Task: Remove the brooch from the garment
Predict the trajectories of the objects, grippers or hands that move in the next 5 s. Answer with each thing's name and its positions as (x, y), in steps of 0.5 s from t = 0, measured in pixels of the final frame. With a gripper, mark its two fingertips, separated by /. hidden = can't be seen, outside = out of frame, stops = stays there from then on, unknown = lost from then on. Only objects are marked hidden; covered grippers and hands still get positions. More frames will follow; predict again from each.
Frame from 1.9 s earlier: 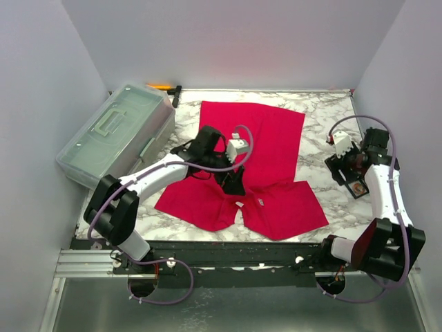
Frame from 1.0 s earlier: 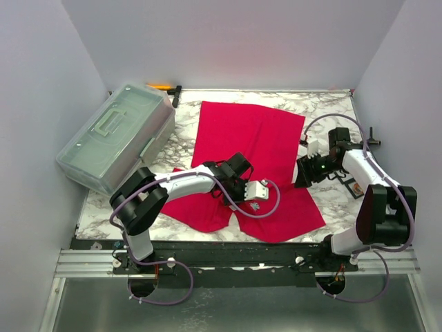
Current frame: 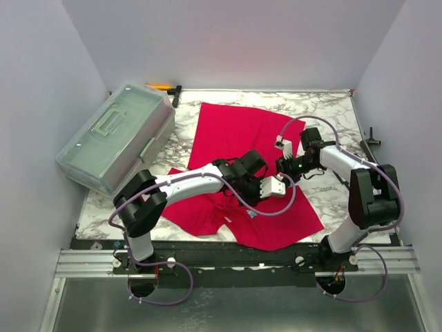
robot's left gripper: (256, 205)/(256, 207) (244, 209)/(243, 222) (247, 207)/(246, 216) (258, 202)/(258, 213) (253, 209)/(253, 219) (252, 208)/(252, 216) (251, 204)/(251, 208) (252, 199)/(252, 200) (253, 195)/(253, 195) stops
robot's right gripper: (272, 188)/(277, 186) (268, 188)/(273, 187) (267, 185)/(271, 185) (267, 184)/(270, 183) (266, 184)/(270, 183) (266, 184)/(270, 183) (266, 184)/(270, 183) (266, 184)/(270, 183) (267, 182)/(272, 181) (270, 176)/(275, 174) (272, 173)/(276, 171)

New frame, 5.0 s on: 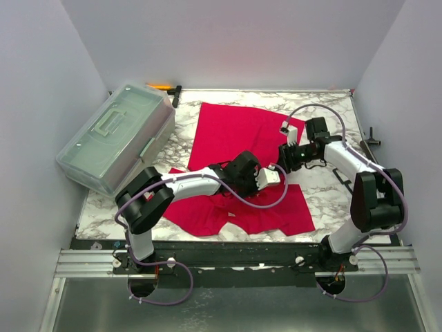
red T-shirt: (239, 171) (237, 170) (236, 169) (235, 169) (234, 169) (233, 168) stops
small gold brooch: hidden (260, 184) (260, 181) (260, 179) (259, 178) (259, 178) (258, 178) (258, 178) (259, 179) (257, 180) (253, 172)
robot's left gripper: (254, 195)/(254, 195) (256, 184)/(256, 184) (257, 181)/(257, 181) (256, 177)/(256, 177) (258, 178)/(258, 178) (254, 175)/(254, 175) (255, 176)/(255, 176) (256, 178)/(256, 178) (257, 180)/(257, 180) (256, 177)/(257, 182) (237, 167)/(239, 171)
robot's right gripper: (272, 173)/(277, 171) (266, 183)/(269, 179) (260, 187)/(263, 180) (260, 184)/(260, 183) (257, 186)/(257, 186) (259, 184)/(259, 184) (260, 183)/(261, 181) (260, 181)/(261, 178) (260, 183)/(261, 179) (260, 184)/(260, 184) (257, 175)/(257, 175)

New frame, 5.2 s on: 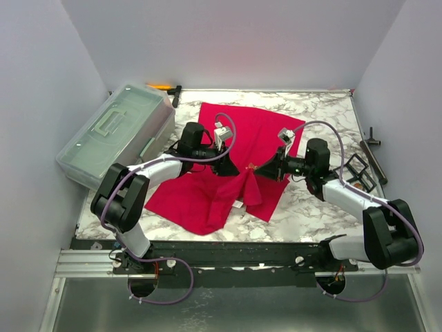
small gold brooch: (251, 167) (251, 165) (251, 165) (252, 168) (256, 182) (257, 187) (258, 189) (254, 183) (248, 175) stops
robot's left gripper: (238, 170)/(240, 173) (248, 171)/(249, 174) (250, 173)/(250, 173) (247, 174)/(247, 174) (252, 189)/(252, 189) (253, 192)/(253, 192) (253, 193)/(253, 193) (241, 172)/(244, 179) (241, 168)/(243, 173) (239, 163)/(241, 170) (236, 161)/(238, 171)
robot's right gripper: (254, 170)/(254, 170) (253, 170)/(253, 170) (253, 171)/(253, 171) (258, 175)/(260, 165) (262, 179)/(263, 167) (260, 185)/(260, 177) (256, 186)/(256, 186) (253, 179)/(253, 179) (249, 171)/(249, 171) stops

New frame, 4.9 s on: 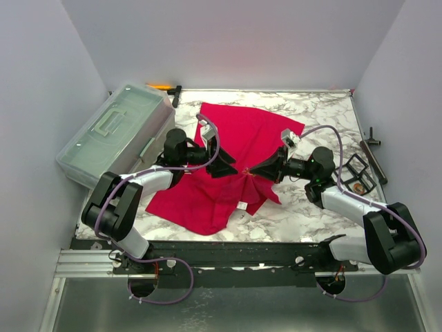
small gold brooch: (248, 172) (249, 176) (249, 181) (251, 183) (256, 185) (257, 178) (257, 175) (256, 177) (257, 179) (258, 180) (260, 182)
robot's left gripper: (236, 161)/(238, 171) (238, 167)/(240, 176) (240, 182)/(243, 191) (243, 188)/(243, 189) (237, 182)/(237, 182) (232, 178)/(232, 178) (224, 174)/(228, 179) (230, 163)/(236, 173) (248, 182)/(249, 187) (253, 181)/(254, 184) (256, 181)/(257, 182)
robot's right gripper: (250, 169)/(250, 169) (250, 172)/(250, 172) (251, 177)/(251, 177) (252, 179)/(252, 179) (254, 180)/(254, 180) (258, 171)/(258, 171) (258, 171)/(258, 171) (258, 172)/(258, 172) (259, 174)/(259, 174) stops

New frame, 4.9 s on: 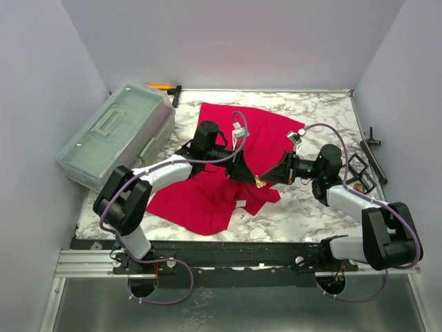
robot's right gripper: (260, 177)/(260, 177) (261, 179)/(261, 176) (261, 178)/(262, 172) (261, 177)/(263, 172) (261, 177)/(263, 171) (260, 175)/(262, 171) (260, 174)/(262, 170) (260, 172)/(262, 169) (261, 170)/(263, 165) (262, 174)/(263, 171) (262, 177)/(262, 176)

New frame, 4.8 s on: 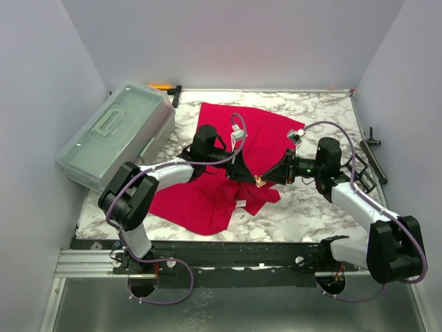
small gold brooch: (260, 181) (265, 176) (271, 170) (275, 166) hidden hidden hidden hidden hidden hidden hidden
robot's left gripper: (256, 182)/(256, 182) (256, 182)/(256, 182) (251, 174)/(253, 179) (233, 165)/(239, 170) (221, 166)/(231, 175) (213, 162)/(226, 171) stops
robot's right gripper: (262, 177)/(262, 175) (262, 176)/(262, 176) (263, 171)/(263, 171) (285, 162)/(285, 162) (321, 169)/(321, 169) (346, 167)/(346, 167) (347, 165)/(347, 165) (349, 165)/(349, 165) (350, 166)/(350, 166) (347, 169)/(348, 168) (342, 175)/(347, 170)

